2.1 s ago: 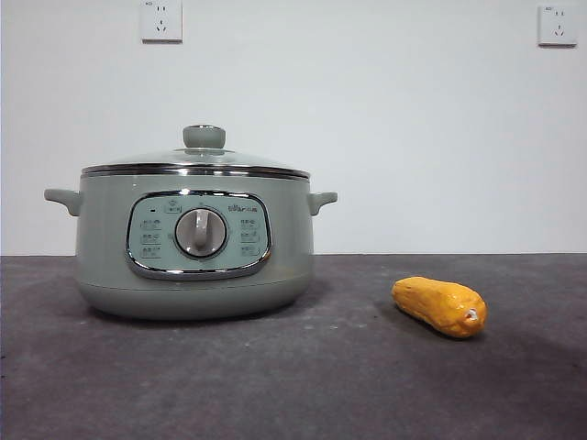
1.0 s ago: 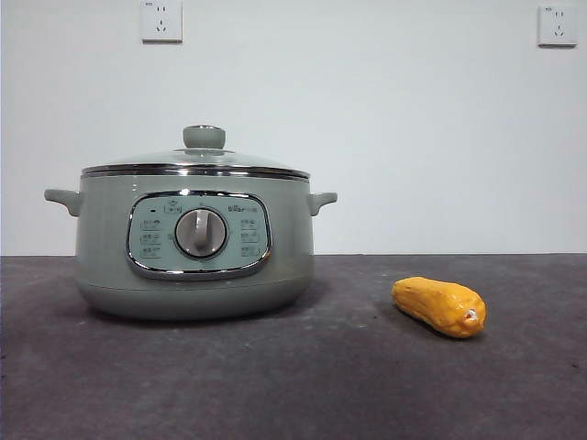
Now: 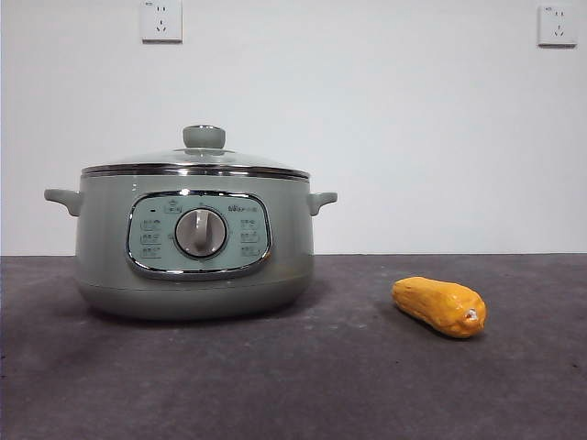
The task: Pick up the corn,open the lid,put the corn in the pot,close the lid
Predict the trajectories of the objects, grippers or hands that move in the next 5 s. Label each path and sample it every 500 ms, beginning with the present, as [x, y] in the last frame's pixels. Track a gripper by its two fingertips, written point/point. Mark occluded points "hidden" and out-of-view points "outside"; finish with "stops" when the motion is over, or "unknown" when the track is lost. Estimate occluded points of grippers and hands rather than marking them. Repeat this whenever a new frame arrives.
yellow corn cob: [440, 307] [440, 307] [440, 307] [440, 307] [440, 307] [445, 274] [489, 108] [519, 31] [526, 23] [495, 22] [374, 47]
glass pot lid with knob: [196, 159] [196, 159] [196, 159] [196, 159] [196, 159] [196, 159] [196, 159] [196, 159] [196, 158] [172, 117] [112, 13]
left gripper: outside outside outside outside outside outside [101, 77]/[143, 59] [172, 116]/[224, 103] [182, 148]/[225, 146] [182, 145]/[222, 143] outside
right gripper: outside outside [423, 237]/[510, 256] [411, 297]/[489, 301] [424, 301]/[475, 300] [431, 280]/[474, 270] [473, 110]/[525, 106] [505, 29]/[561, 29] [514, 19]/[568, 19] [480, 17]/[533, 21] [357, 42]/[404, 53]

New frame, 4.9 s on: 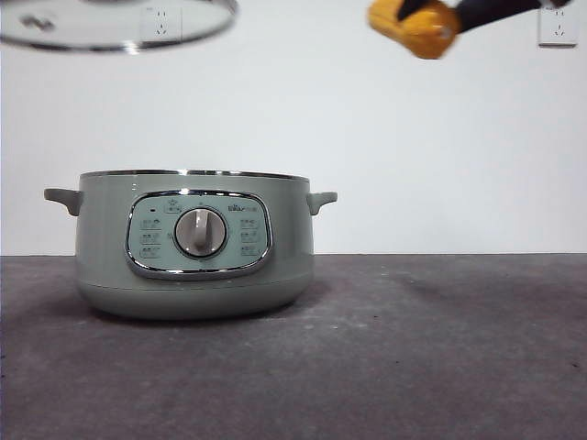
yellow corn cob: [415, 26] [268, 99] hidden hidden hidden hidden hidden hidden hidden hidden hidden
glass pot lid with knob: [112, 13] hidden hidden hidden hidden [66, 8] [123, 37] [170, 109] [193, 144] [200, 158] [196, 158]
left gripper: outside outside outside outside outside outside outside [156, 84]/[199, 81] [181, 126]/[221, 123] [190, 146]/[227, 143] [185, 147]/[224, 145]
right gripper: [399, 20]/[448, 33] [252, 96]/[293, 105] [201, 184]/[239, 189] [196, 222]/[246, 226] [178, 218]/[248, 225] [199, 84]/[261, 95] outside outside outside outside outside

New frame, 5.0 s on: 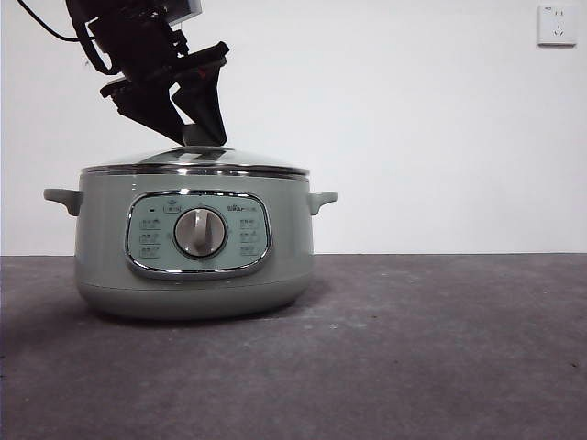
left gripper: [185, 147]/[224, 145] [183, 147]/[223, 145] [170, 107]/[225, 96] outside outside outside outside outside outside outside outside

